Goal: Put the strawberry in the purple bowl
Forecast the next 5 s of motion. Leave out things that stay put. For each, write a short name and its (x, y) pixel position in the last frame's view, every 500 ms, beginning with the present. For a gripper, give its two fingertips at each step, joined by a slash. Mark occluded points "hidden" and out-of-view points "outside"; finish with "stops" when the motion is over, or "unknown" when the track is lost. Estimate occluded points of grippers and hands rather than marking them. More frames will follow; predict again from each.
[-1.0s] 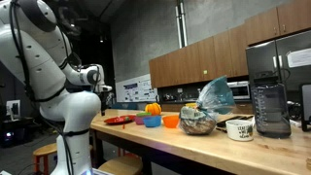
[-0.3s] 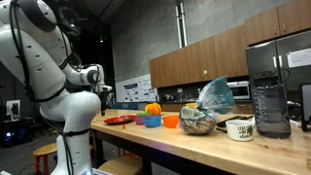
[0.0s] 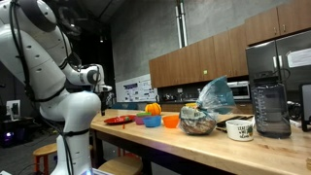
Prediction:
red toy strawberry: (126, 119) (126, 119) (126, 119) (126, 119) (126, 119) (126, 118) (126, 118) (126, 118) (133, 109) (139, 100) (145, 95)
gripper: (104, 116)/(98, 113) (109, 114)/(103, 112) (119, 115)/(112, 113) (123, 118)/(117, 116) (126, 119)/(119, 118) (128, 119)/(120, 119) (128, 120)/(122, 119) (128, 119)/(124, 119) (128, 111)/(124, 111) (136, 98)/(132, 98) (149, 95)/(146, 96)

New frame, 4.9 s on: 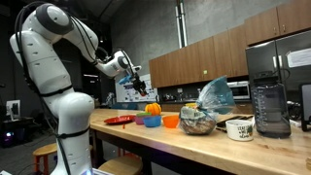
red toy strawberry: (143, 93) (151, 99) (154, 106) (155, 115) (155, 117) (155, 117) (154, 119) stops
gripper: (146, 94)/(142, 95) (155, 99)/(152, 100) (156, 107)/(154, 106) (156, 115)/(155, 114) (157, 116)/(156, 114) (157, 115)/(155, 113) (156, 115)/(155, 113) (156, 112)/(154, 110) (152, 107)/(148, 107) (148, 103)/(143, 104) (145, 103)/(138, 104)

